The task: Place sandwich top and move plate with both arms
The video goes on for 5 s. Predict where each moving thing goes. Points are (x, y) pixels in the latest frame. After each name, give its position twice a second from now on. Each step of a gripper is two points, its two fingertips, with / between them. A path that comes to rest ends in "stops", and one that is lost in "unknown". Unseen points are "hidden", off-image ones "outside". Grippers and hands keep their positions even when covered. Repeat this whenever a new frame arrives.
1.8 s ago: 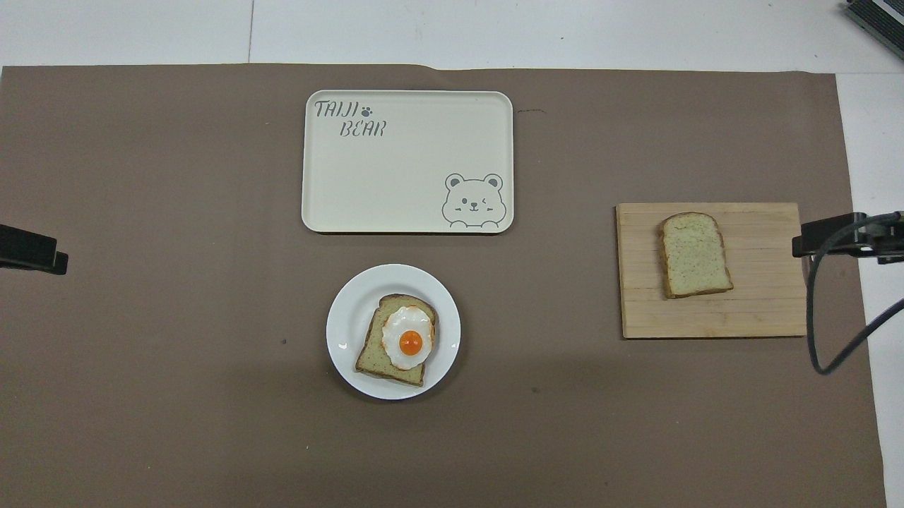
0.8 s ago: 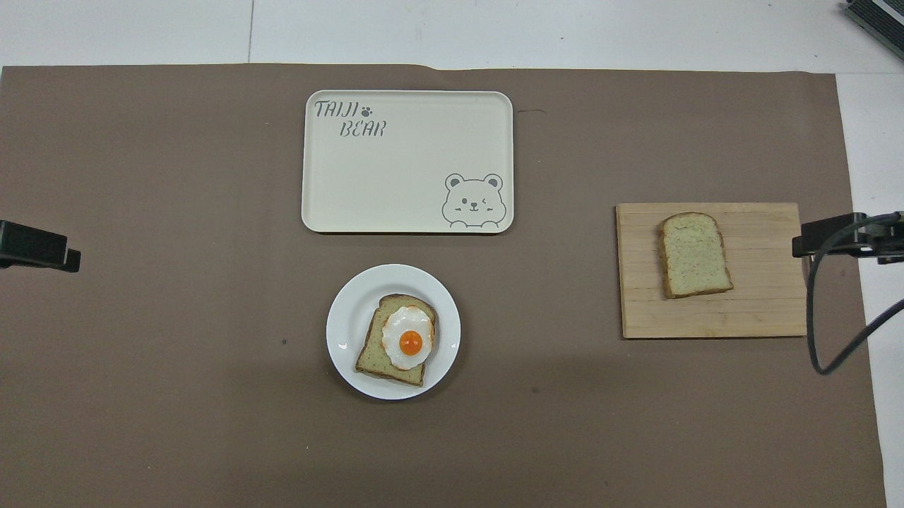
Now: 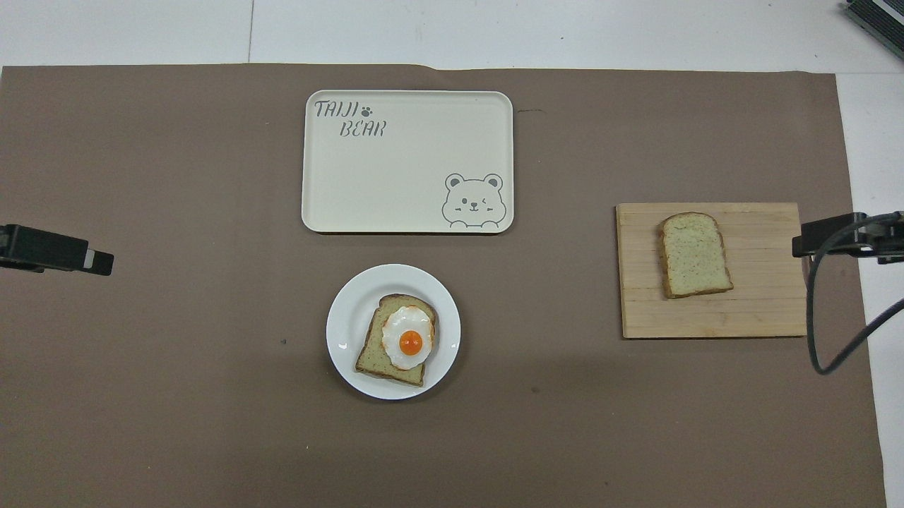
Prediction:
robot's left gripper: (105, 263)/(42, 261) (128, 268)/(72, 264) (120, 270)/(61, 266) (119, 273)/(58, 268) (119, 274)/(58, 269) (117, 275)/(56, 270) (107, 278)/(41, 272) stops

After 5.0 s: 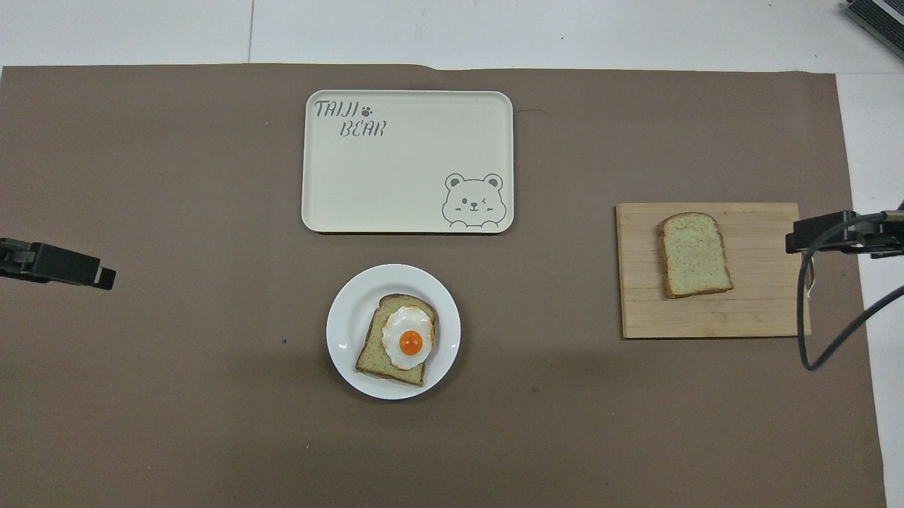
plain bread slice: (695, 255) (695, 255) (695, 255) (695, 255) (695, 255) (695, 255) (695, 255) (692, 255) (689, 257) (681, 249) (667, 234)
robot's right gripper: (872, 248)/(792, 243) (827, 226)/(758, 229) (772, 200)/(717, 207) (752, 213)/(706, 223) (731, 230)/(692, 239) (730, 231)/(691, 241) (726, 240)/(688, 250) (716, 245)/(697, 250) (713, 245)/(708, 246) (708, 237)/(705, 238) (696, 224)/(693, 225)

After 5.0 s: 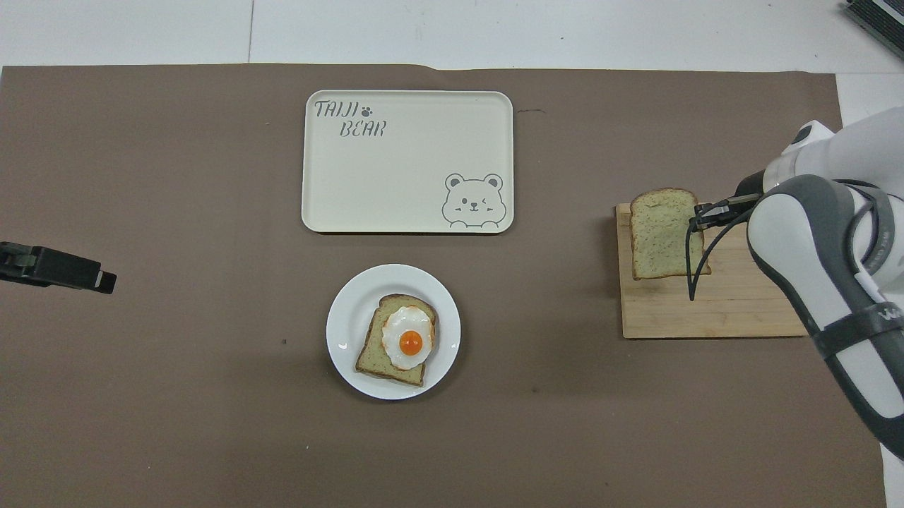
plain bread slice: (667, 234) (635, 244) (568, 258) (503, 274) (446, 302) (403, 327) (395, 340) stops
robot's left gripper: (106, 282)/(40, 276) (130, 283)/(69, 276) (163, 281)/(115, 275) (183, 275)/(144, 270) (216, 280)/(188, 277) (253, 282)/(235, 279) (299, 283)/(282, 281) (315, 294)/(301, 291) (335, 317)/(320, 313) (345, 327)/(329, 322) (348, 329)/(340, 326)
robot's right gripper: (696, 224)/(693, 225) (665, 234)/(662, 234) (592, 251)/(589, 251) (531, 265)/(527, 265) (478, 290)/(474, 290) (434, 320)/(430, 320) (421, 334)/(417, 334) (422, 327)/(418, 327) (419, 326)/(416, 326) (436, 325)/(400, 327) (449, 313)/(396, 315)

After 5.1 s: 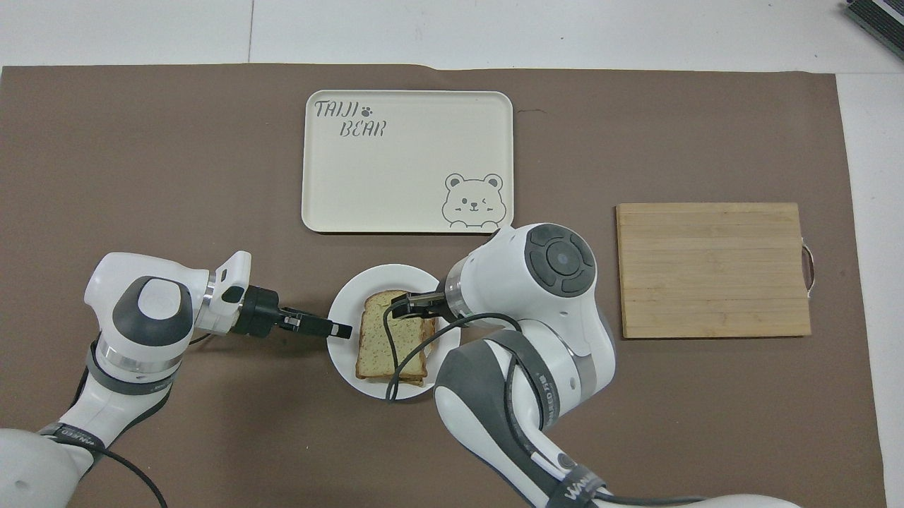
plain bread slice: (391, 336) (398, 337) (398, 346) (398, 343) (393, 324) (382, 280) (379, 240) (381, 198) (383, 184) (388, 176) (398, 172)
white round plate: (393, 332) (398, 333) (398, 334) (398, 332) (393, 315) (382, 271) (377, 232) (380, 193) (380, 178) (385, 170) (396, 166)
bread slice with fried egg: (397, 340) (403, 342) (404, 346) (403, 344) (399, 326) (388, 283) (386, 244) (388, 202) (390, 187) (394, 179) (404, 175)
robot's left gripper: (350, 330)/(341, 327) (350, 331)/(348, 331) (349, 331)/(348, 331) (349, 331)/(348, 331) (343, 316)/(342, 316) (325, 277)/(324, 277) (321, 240)/(321, 240) (325, 199)/(324, 200) (328, 185)/(328, 186) (335, 178)/(334, 178) (350, 177)/(349, 178)
robot's right gripper: (459, 308)/(406, 311) (511, 285)/(454, 289) (577, 247)/(516, 250) (622, 236)/(557, 235) (740, 254)/(667, 242) (840, 261)/(762, 246) (873, 265)/(790, 252) (876, 270)/(792, 257) (893, 268)/(810, 257) stops

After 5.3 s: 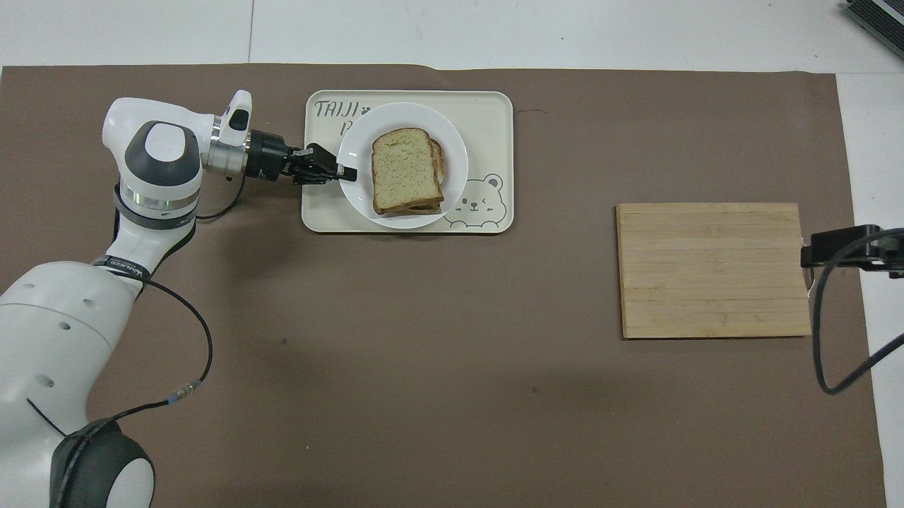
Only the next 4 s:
robot's left gripper: (356, 173)/(355, 174) (355, 169)/(354, 170) (358, 164)/(350, 173) (343, 147)/(324, 167) (310, 141)/(277, 157) (251, 142)/(202, 147) (199, 170)/(139, 171) (155, 211)/(84, 213) (120, 256)/(40, 257)

